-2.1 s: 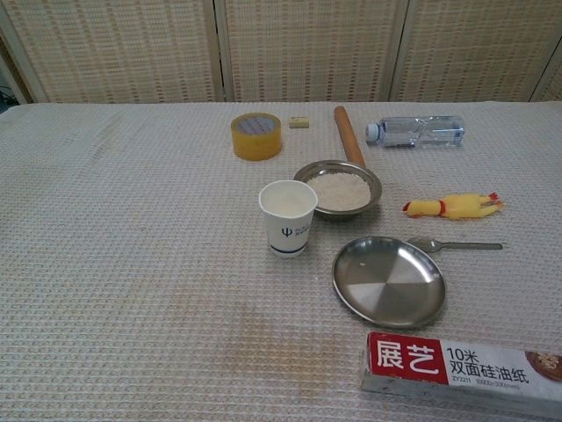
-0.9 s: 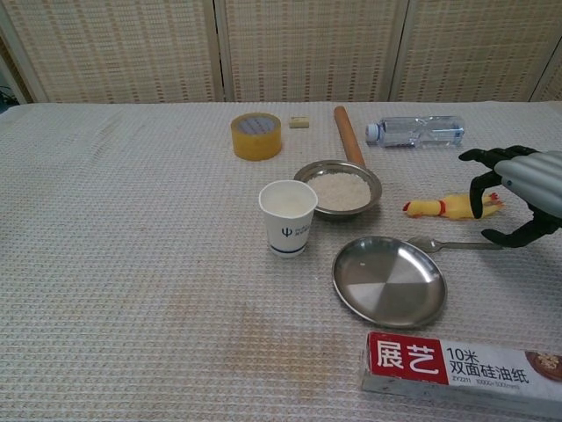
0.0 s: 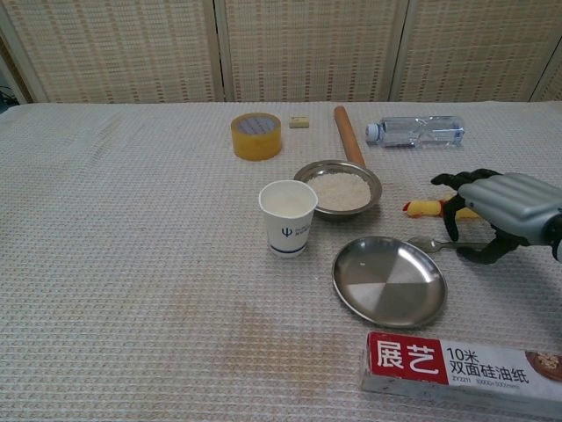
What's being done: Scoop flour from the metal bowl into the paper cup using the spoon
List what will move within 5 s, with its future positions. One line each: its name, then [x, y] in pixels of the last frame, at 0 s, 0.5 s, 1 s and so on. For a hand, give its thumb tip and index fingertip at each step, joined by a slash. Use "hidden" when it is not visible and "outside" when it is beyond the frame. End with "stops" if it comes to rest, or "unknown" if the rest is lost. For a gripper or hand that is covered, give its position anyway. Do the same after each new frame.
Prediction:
metal spoon: [451, 245] [452, 244] [453, 241] [453, 236] [460, 225] [462, 222] [463, 217] [454, 187] [412, 154] [386, 150] [364, 169]
yellow rubber chicken: [455, 207] [456, 208] [458, 211] [462, 212] [494, 243] stops
five-fingered robot hand: [458, 251]/[455, 239] [457, 250]/[454, 239] [458, 245]/[456, 235] [458, 239]/[456, 229] [468, 229]/[465, 218] [470, 227]/[469, 216] [472, 222]/[471, 212] [461, 193]/[460, 183] [415, 160]/[414, 151] [389, 154]/[386, 145] [372, 170]/[367, 162]

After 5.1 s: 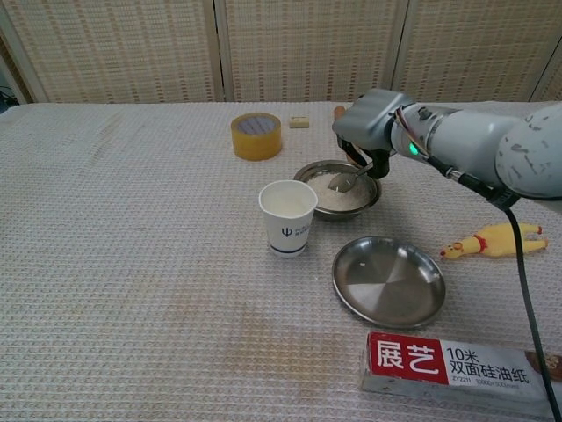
metal spoon: [360, 172] [361, 176] [364, 177] [363, 175] [355, 166] [329, 163] [320, 174] [316, 170] [312, 167] [309, 170] [331, 140]
five-fingered robot hand: [369, 173]/[363, 165] [366, 179]/[362, 171] [367, 181]/[365, 173] [367, 177]/[365, 170] [359, 169]/[357, 162] [335, 166]/[333, 158] [325, 177]/[322, 169] [322, 173]/[318, 164] [319, 170]/[313, 161] [319, 171]/[313, 163] [341, 143]/[337, 133]

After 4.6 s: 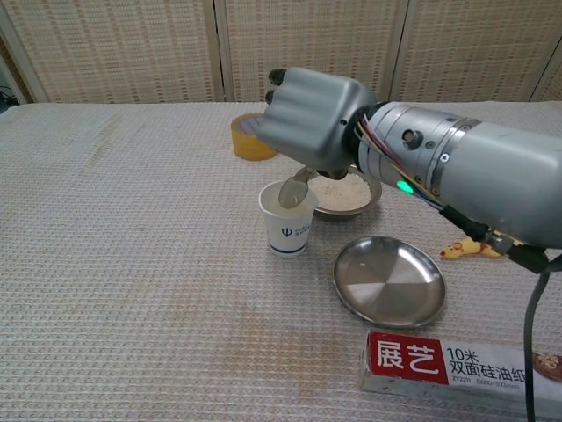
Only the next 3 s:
metal spoon: [308, 171] [337, 133] [401, 172] [420, 243] [407, 275] [407, 281] [407, 280]
five-fingered robot hand: [319, 171]/[313, 164] [347, 136]/[343, 125] [410, 177]/[406, 165] [426, 248]/[422, 238] [424, 269]/[393, 238] outside outside

